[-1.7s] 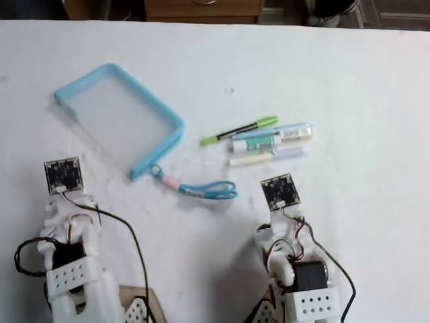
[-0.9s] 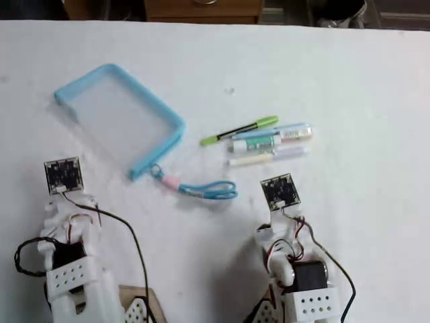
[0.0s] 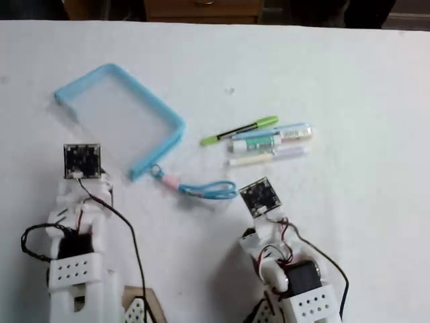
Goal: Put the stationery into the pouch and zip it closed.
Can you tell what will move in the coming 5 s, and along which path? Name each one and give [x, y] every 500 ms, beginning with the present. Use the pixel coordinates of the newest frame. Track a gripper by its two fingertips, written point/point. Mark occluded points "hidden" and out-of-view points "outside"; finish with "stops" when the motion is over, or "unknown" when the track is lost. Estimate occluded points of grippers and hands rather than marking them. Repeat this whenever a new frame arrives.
clear pouch with blue zipper: [119, 122] [119, 122] [119, 122] [119, 122] [119, 122] [119, 120] [119, 114] [117, 111] [116, 108] stops
left gripper: [86, 173]/[102, 171] [80, 175]/[93, 174] [73, 179]/[83, 179] [67, 184]/[77, 182] [63, 185]/[74, 183] [53, 185]/[76, 184] [59, 175]/[126, 179] [61, 169]/[122, 165] [62, 162]/[119, 150] [64, 154]/[109, 142] [65, 152]/[108, 143]
right gripper: [253, 228]/[261, 224] [238, 220]/[248, 213] [207, 204]/[218, 193] [162, 183]/[177, 168] [155, 177]/[171, 165] [157, 166]/[165, 160] [145, 150]/[152, 144] [141, 143]/[148, 137] [138, 137]/[144, 131] stops

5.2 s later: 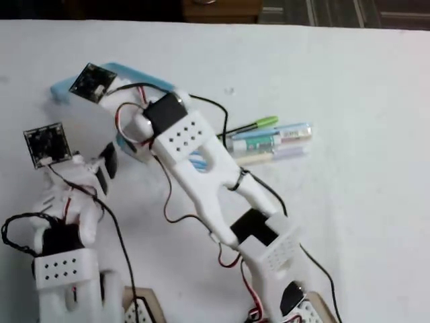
clear pouch with blue zipper: [116, 108] [117, 107] [117, 105] [115, 98] [112, 92] [103, 109] [108, 121] [134, 124] [149, 125] stops
left gripper: [64, 152]/[112, 142] [76, 149]/[121, 140] [83, 138]/[122, 136] [89, 131]/[116, 131] [85, 114]/[98, 113] [48, 118]/[60, 116] [39, 123]/[50, 122] [72, 128]/[79, 131] [91, 129]/[97, 134] [89, 124]/[95, 129] [116, 125]/[122, 132]
right gripper: [138, 137]/[144, 131] [139, 136]/[145, 130] [139, 136]/[146, 130] [138, 135]/[145, 129] [135, 120]/[142, 114] [157, 98]/[164, 91] [176, 84]/[183, 78] [190, 84]/[197, 78] [198, 83]/[205, 78] stops

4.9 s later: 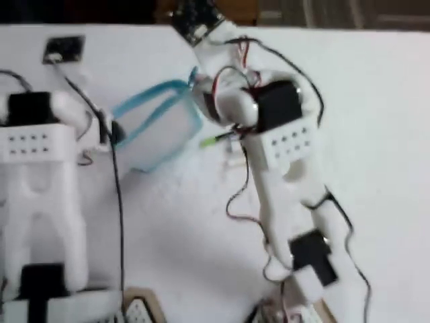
clear pouch with blue zipper: [151, 126] [149, 120] [144, 123] [132, 135] [123, 143] [122, 146] stops
green and white glue stick: [256, 143] [256, 143] [256, 143] [256, 143] [256, 143] [256, 143] [257, 143] [260, 143] [261, 140] [226, 149] [175, 118]
cream and lavender pen: [268, 157] [268, 157] [268, 157] [268, 157] [268, 157] [268, 157] [268, 161] [269, 168] stops
left gripper: [117, 127]/[124, 133] [111, 119]/[118, 125] [103, 116]/[110, 122] [92, 124]/[98, 129] [83, 138]/[90, 143] [85, 141]/[91, 146] stops
right gripper: [198, 83]/[206, 78] [199, 86]/[212, 77] [200, 87]/[221, 75] [215, 89]/[239, 76] [232, 113]/[259, 98] [249, 135]/[269, 114] [253, 149]/[263, 131] [254, 144]/[267, 139] [251, 142]/[267, 139] [218, 151]/[235, 146] [164, 120]/[184, 115]

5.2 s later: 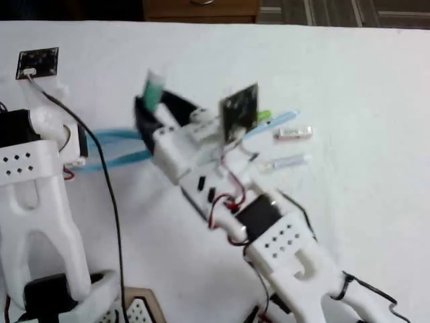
clear pouch with blue zipper: [120, 147] [120, 147] [118, 141] [116, 131] stops
green and white glue stick: [153, 94] [130, 100] [111, 114] [118, 96] [124, 120] hidden hidden hidden hidden hidden hidden
pink and white eraser: [294, 133] [294, 133] [294, 133] [294, 133] [294, 133] [294, 133] [294, 133] [295, 133] [295, 133] [300, 132] [310, 131]
right gripper: [138, 96]/[161, 91] [116, 102]/[138, 96] [98, 122]/[120, 113] [104, 99]/[126, 91] [91, 113]/[135, 91] [150, 61]/[193, 50] [205, 58]/[238, 50] [244, 97]/[265, 82] [284, 136]/[293, 115] [298, 140]/[302, 123] [308, 138]/[309, 123]

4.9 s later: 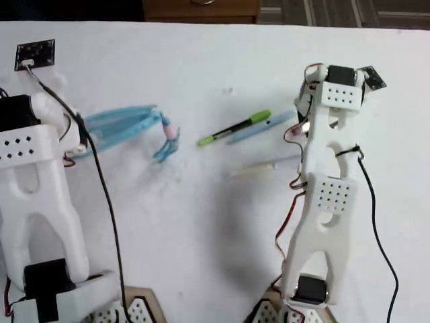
pink and white eraser: [309, 126] [312, 149] [243, 135] [174, 121] [125, 112] [114, 113] [107, 121] [104, 123] [101, 134] [101, 137] [101, 137]
right gripper: [308, 134]/[308, 118] [308, 155]/[312, 141] [237, 140]/[247, 128] [165, 125]/[181, 115] [114, 115]/[134, 107] [104, 116]/[121, 106] [99, 130]/[123, 107] [100, 140]/[112, 128] [108, 132]/[113, 128] [235, 70]/[262, 69] [282, 104]/[305, 93]

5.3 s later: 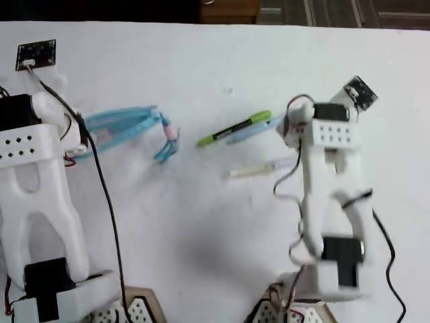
cream and lavender pen: [268, 166] [268, 166] [274, 158] [285, 143] [237, 96] [191, 74] [172, 74] [158, 81] [143, 88] [133, 103] [126, 121]
right gripper: [294, 140]/[310, 122] [293, 161]/[303, 141] [304, 153]/[308, 140] [316, 130]/[318, 120] [263, 61]/[272, 59] [208, 30]/[222, 34] [182, 31]/[197, 35] [163, 39]/[179, 40] [144, 46]/[161, 45] [180, 65]/[197, 59] [229, 88]/[247, 75]

